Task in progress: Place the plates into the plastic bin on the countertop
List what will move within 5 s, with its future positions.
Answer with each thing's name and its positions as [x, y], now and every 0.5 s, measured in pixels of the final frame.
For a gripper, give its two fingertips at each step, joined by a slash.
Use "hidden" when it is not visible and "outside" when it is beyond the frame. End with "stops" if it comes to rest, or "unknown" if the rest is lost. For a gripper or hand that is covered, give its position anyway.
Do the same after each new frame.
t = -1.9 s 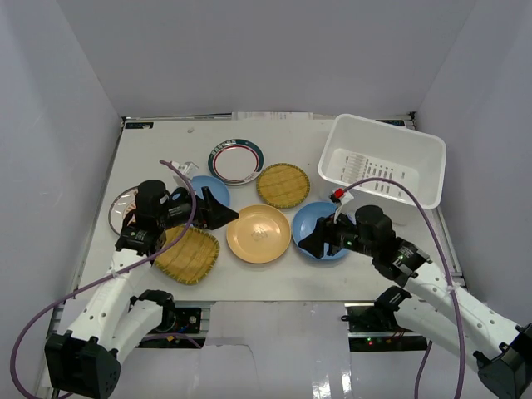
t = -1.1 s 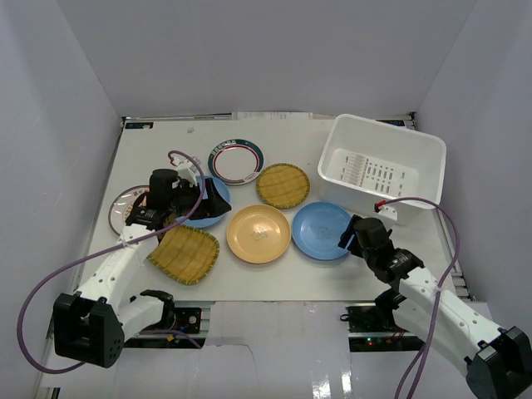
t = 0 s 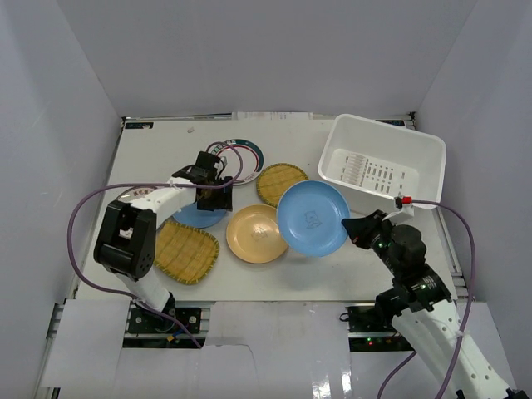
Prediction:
blue plastic plate: [313, 218] [336, 155] [370, 161] [357, 172] stops
blue plastic plate: [198, 202] [193, 204] [207, 180] [304, 150] [311, 163] [315, 153] [356, 137] [363, 155] [361, 174] stops
yellow plastic plate: [258, 234] [258, 234] [258, 234] [258, 234] [258, 234] [258, 234] [258, 234] [260, 234] [266, 231] [273, 224] [280, 210]
robot's left gripper: [214, 209]/[231, 209] [222, 205]/[222, 205] [237, 171]/[237, 171] [330, 156]/[330, 156] [330, 187]/[330, 187] [335, 185]/[339, 191] [238, 194]/[266, 202] [220, 230]/[245, 229] [235, 226]/[238, 227] [239, 220]/[239, 220] [237, 214]/[248, 216]
robot's right gripper: [343, 220]/[344, 220] [373, 159]/[373, 160] [402, 170]/[402, 171] [382, 152]/[405, 165] [353, 144]/[372, 150] [341, 161]/[342, 161] [381, 142]/[382, 143] [388, 159]/[401, 172] [363, 155]/[378, 161] [309, 203]/[327, 199] [299, 219]/[300, 218]

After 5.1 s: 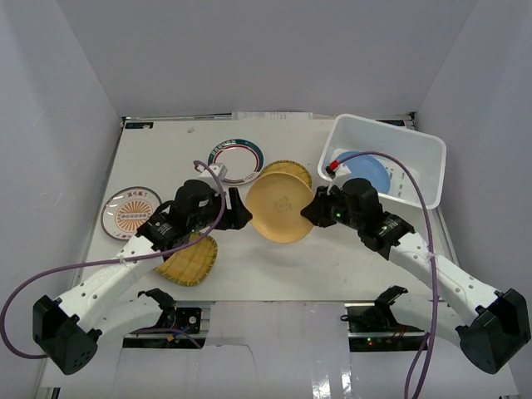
yellow plastic plate: [281, 208] [389, 149] [380, 175] stops
white plate with green and red rim: [236, 162] [236, 162] [236, 162] [236, 162] [236, 161] [236, 154] [239, 144] [368, 118] [374, 166] [374, 175] [375, 176]
white plate with orange sunburst: [131, 213] [131, 213] [131, 213] [131, 213] [131, 213] [131, 213] [131, 213] [134, 206] [141, 203] [165, 189] [216, 182]
robot's left gripper: [231, 213]/[251, 214] [206, 207]/[232, 206] [205, 209]/[232, 204] [166, 201]/[180, 188] [124, 243]/[132, 216] [129, 260]/[132, 234] [126, 242]/[126, 221] [128, 232]/[128, 230] [133, 225]/[133, 224] [143, 194]/[143, 192] [198, 184]/[199, 183]
robot's right gripper: [302, 210]/[305, 210] [399, 166]/[402, 169] [354, 155]/[372, 162] [258, 161]/[265, 157] [226, 205]/[234, 183] [231, 178]/[234, 172] [231, 159]/[231, 159] [346, 117]/[347, 116] [351, 170]/[357, 168] [317, 150]/[346, 144] [257, 182]/[276, 177]

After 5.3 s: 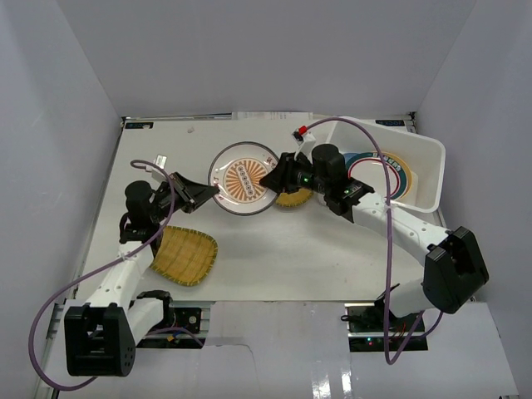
white plate with orange sunburst: [245, 178] [328, 147] [379, 176] [381, 176] [379, 178] [379, 178] [379, 178] [377, 178] [372, 177] stops
fan-shaped woven bamboo plate: [181, 255] [181, 255] [181, 255] [181, 255] [181, 255] [183, 255] [270, 207] [376, 153] [371, 170] [374, 173] [375, 174]
round woven bamboo plate: [288, 185] [288, 185] [288, 185] [288, 185] [288, 185] [288, 185] [288, 185] [288, 185] [288, 185] [288, 185] [279, 192]
robot's left gripper: [217, 189]/[217, 188] [234, 203]/[240, 212] [235, 217]/[245, 230] [218, 181]/[236, 192] [204, 170]/[226, 177] [174, 172]/[200, 175] [189, 180]/[212, 187] [216, 213]/[235, 216] [233, 227]/[250, 219] [250, 203]/[264, 194] [269, 185]/[269, 185]
robot's right gripper: [261, 180]/[268, 178] [360, 143]/[361, 144] [379, 173]/[398, 189] [360, 157]/[383, 165] [272, 217]/[291, 211] [203, 252]/[208, 251] [281, 175]/[283, 175] [396, 169]/[398, 170] [391, 162]/[409, 178] [384, 172]/[405, 187] [315, 187]/[335, 186]

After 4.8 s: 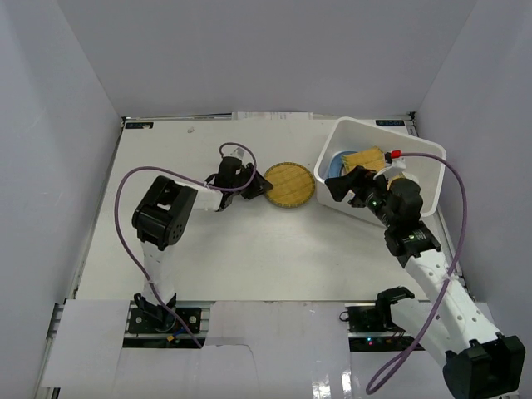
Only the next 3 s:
round woven bamboo plate: [288, 185] [262, 205] [263, 213] [320, 168] [385, 163] [386, 174] [386, 174]
robot's left gripper: [266, 189]/[271, 186] [244, 203]/[244, 203] [238, 213]/[238, 213] [220, 205]/[237, 213] [214, 222]/[232, 231] [209, 215]/[229, 222] [176, 175]/[199, 185]
robot's right gripper: [328, 179]/[348, 182] [297, 201]/[317, 197] [282, 216]/[291, 213] [362, 154]/[363, 154] [394, 167]/[410, 184] [404, 162]/[423, 180] [374, 161]/[397, 149]

